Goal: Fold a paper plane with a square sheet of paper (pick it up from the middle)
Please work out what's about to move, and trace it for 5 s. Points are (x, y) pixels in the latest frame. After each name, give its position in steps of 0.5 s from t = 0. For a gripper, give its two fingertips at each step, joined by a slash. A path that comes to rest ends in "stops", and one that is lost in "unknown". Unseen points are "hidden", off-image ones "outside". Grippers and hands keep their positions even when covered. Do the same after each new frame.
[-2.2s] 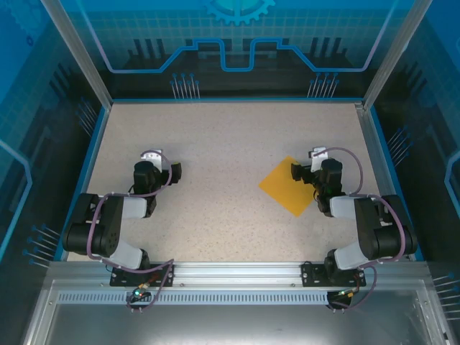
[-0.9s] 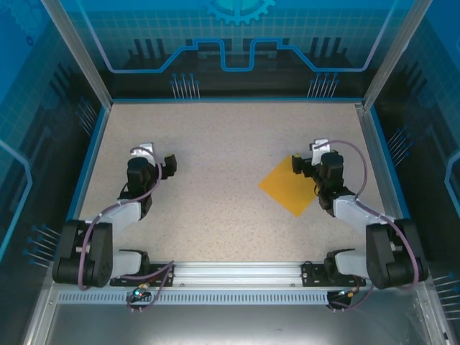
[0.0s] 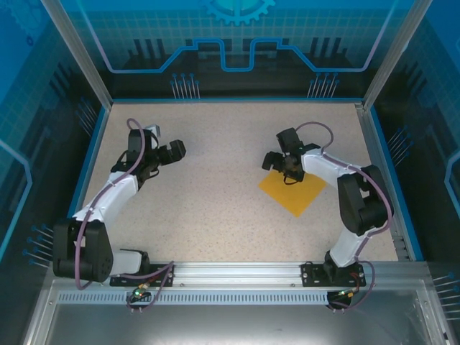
orange square paper sheet: (293, 185) (293, 185) (264, 185) (264, 185) (264, 185) (264, 185) (264, 185) (263, 185) (249, 184) (238, 184) (245, 186)
robot's left gripper: (158, 153)/(180, 147) (163, 157)/(184, 151) (165, 159)/(186, 152) (166, 160)/(186, 151) (168, 162)/(188, 153) (168, 163)/(188, 154) (168, 163)/(188, 154) (168, 163)/(188, 154) (179, 174)/(195, 165) (208, 177)/(217, 171) (224, 180)/(232, 175)
robot's right gripper: (269, 166)/(291, 174) (265, 170)/(287, 178) (234, 182)/(256, 184) (246, 176)/(270, 173) (250, 185)/(273, 178) (251, 189)/(273, 182) (252, 188)/(272, 183) (255, 188)/(270, 183) (240, 187)/(245, 187) (237, 184)/(242, 186) (243, 186)/(251, 189)

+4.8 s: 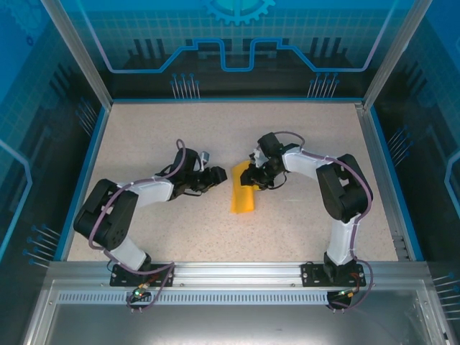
robot's left gripper: (218, 183)/(227, 177) (226, 181)/(234, 176) (226, 182)/(234, 177) (227, 182)/(235, 177) (227, 182)/(234, 177) (227, 183)/(231, 180) (229, 189)/(230, 188) (230, 190)/(231, 189) (232, 192)/(232, 192) (236, 195)/(236, 195) (237, 199)/(237, 199)
robot's right gripper: (242, 186)/(248, 188) (243, 186)/(255, 189) (248, 185)/(262, 187) (247, 186)/(261, 189) stops

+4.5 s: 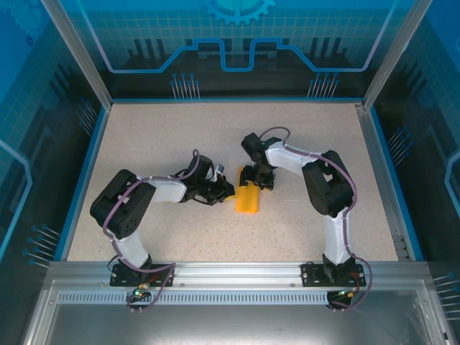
robot's right gripper: (246, 189)/(262, 191) (246, 189)/(263, 192) (246, 189)/(263, 192) (246, 189)/(263, 192) (245, 187)/(261, 189) (244, 177)/(258, 180) (241, 189)/(246, 189) (249, 191)/(252, 192) (252, 190)/(255, 190) (249, 186)/(252, 187) (254, 181)/(257, 182)

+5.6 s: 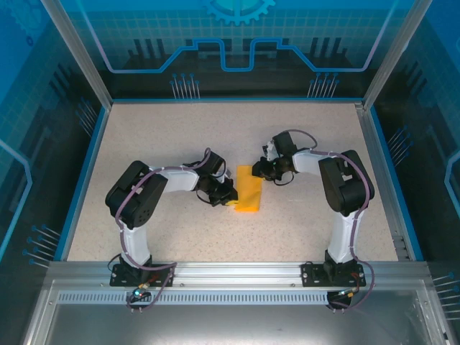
robot's right gripper: (252, 175)/(255, 176) (256, 167)/(259, 168) (256, 161)/(260, 162) (253, 198)/(256, 199) (256, 206)/(259, 207) (255, 203)/(258, 204) (256, 202)/(259, 203) (252, 187)/(255, 188) (254, 183)/(257, 184) (255, 196)/(257, 197) (256, 204)/(258, 205)

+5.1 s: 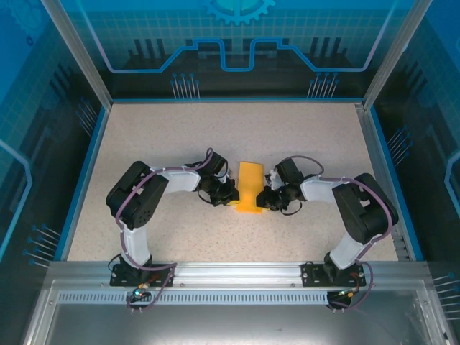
robot's left gripper: (238, 203)/(238, 203) (238, 203)/(238, 203) (235, 197)/(237, 196) (223, 188)/(228, 186) (235, 194)/(237, 192) (254, 204)/(254, 204) stops
robot's right gripper: (256, 206)/(259, 207) (256, 210)/(258, 210) (250, 212)/(252, 213) (242, 188)/(245, 189) (244, 191)/(247, 192) (250, 188)/(252, 189) (254, 194)/(256, 195) (254, 197)/(255, 198) (257, 192)/(258, 193) (260, 179)/(261, 180) (259, 172)/(260, 173)

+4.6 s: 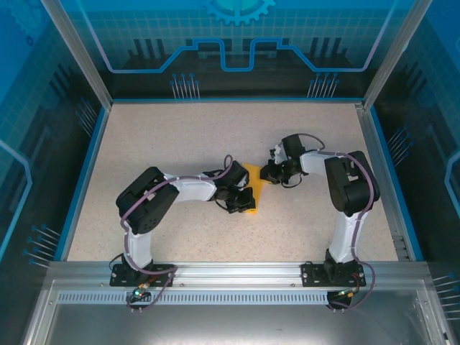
robot's left gripper: (253, 210)/(253, 210) (253, 208)/(253, 208) (253, 208)/(253, 208) (231, 185)/(239, 181) (217, 198)/(229, 191) (223, 205)/(235, 197) (228, 207)/(240, 199) (231, 204)/(241, 198) (239, 196)/(247, 191) (245, 191)/(251, 186) (246, 191)/(249, 189)
robot's right gripper: (260, 179)/(261, 179) (259, 169)/(261, 170) (268, 157)/(270, 158) (255, 172)/(262, 173) (249, 184)/(256, 185) (247, 183)/(253, 184) (247, 182)/(253, 184) (247, 182)/(252, 183) (247, 182)/(252, 184) (250, 181)/(256, 183) (254, 184)/(260, 186)

